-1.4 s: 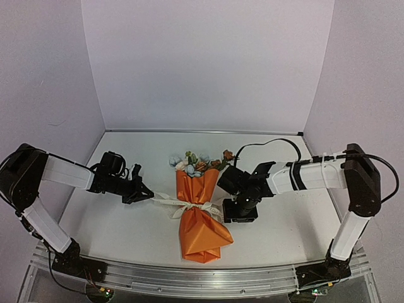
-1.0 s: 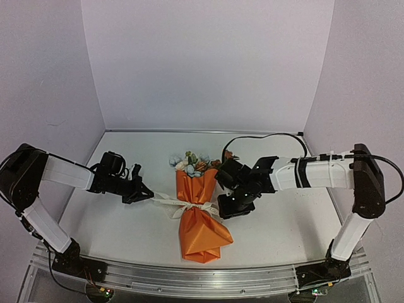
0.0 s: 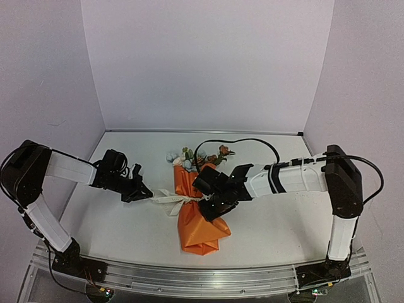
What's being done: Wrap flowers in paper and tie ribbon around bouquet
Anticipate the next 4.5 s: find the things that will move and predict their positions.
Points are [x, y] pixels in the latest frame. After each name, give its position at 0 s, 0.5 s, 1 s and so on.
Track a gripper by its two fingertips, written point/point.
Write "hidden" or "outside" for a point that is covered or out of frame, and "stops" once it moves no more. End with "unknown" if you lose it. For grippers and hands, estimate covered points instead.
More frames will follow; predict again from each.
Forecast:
orange-wrapped flower bouquet: [198, 200] [194, 202] [190, 203] [190, 203] [190, 203] [189, 202] [184, 202] [185, 206] [187, 209] [190, 210]
cream ribbon: [182, 201] [180, 202] [178, 202] [178, 202] [178, 202] [176, 201] [171, 198] [172, 205] [175, 209] [182, 211]
left gripper: [152, 196]/[153, 194] [151, 191]/[151, 189] [150, 187]/[150, 185] [150, 186]/[150, 184] [149, 186]/[150, 184] [146, 185]/[146, 182] [141, 181]/[141, 179] [140, 191]/[140, 189] [139, 194]/[141, 191] [141, 185]/[149, 178]
right gripper: [208, 220]/[203, 206] [203, 220]/[198, 207] [200, 219]/[196, 207] [205, 218]/[202, 205] [205, 222]/[203, 208] [206, 223]/[203, 211] [202, 219]/[201, 215] [202, 220]/[203, 217] [207, 221]/[207, 218] [224, 226]/[219, 218]

